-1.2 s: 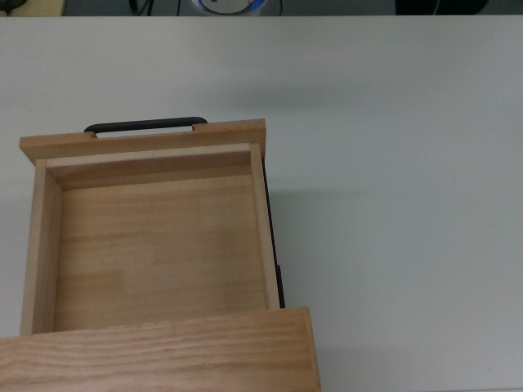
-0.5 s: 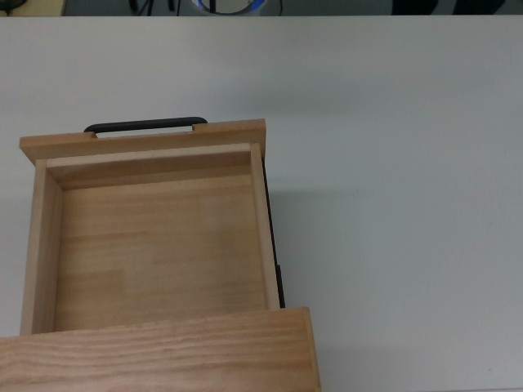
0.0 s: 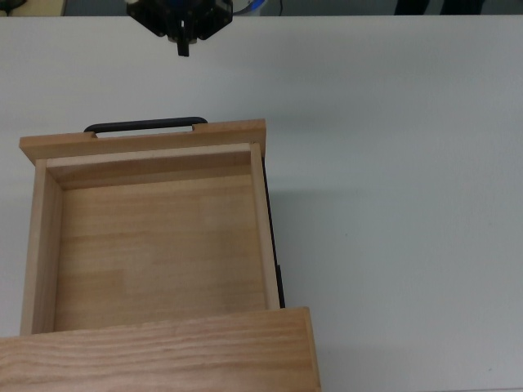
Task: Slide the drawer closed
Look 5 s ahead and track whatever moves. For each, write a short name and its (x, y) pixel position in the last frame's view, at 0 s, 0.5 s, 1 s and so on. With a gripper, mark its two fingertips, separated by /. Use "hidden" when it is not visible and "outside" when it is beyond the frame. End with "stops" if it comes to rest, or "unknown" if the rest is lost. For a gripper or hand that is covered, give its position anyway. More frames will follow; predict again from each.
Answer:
wooden drawer with black handle: (151, 232) (151, 232) (150, 281) (150, 351) (150, 381) (150, 386) (150, 389) stops
gripper: (184, 51)/(185, 51) (180, 108)/(181, 108) (176, 164)/(176, 164) (173, 256)/(174, 256) (173, 297)/(174, 297) (178, 320)/(179, 320) (179, 320)/(180, 320) (184, 331)/(184, 331) (184, 330)/(185, 330) (184, 271)/(185, 271) (186, 161)/(189, 161)

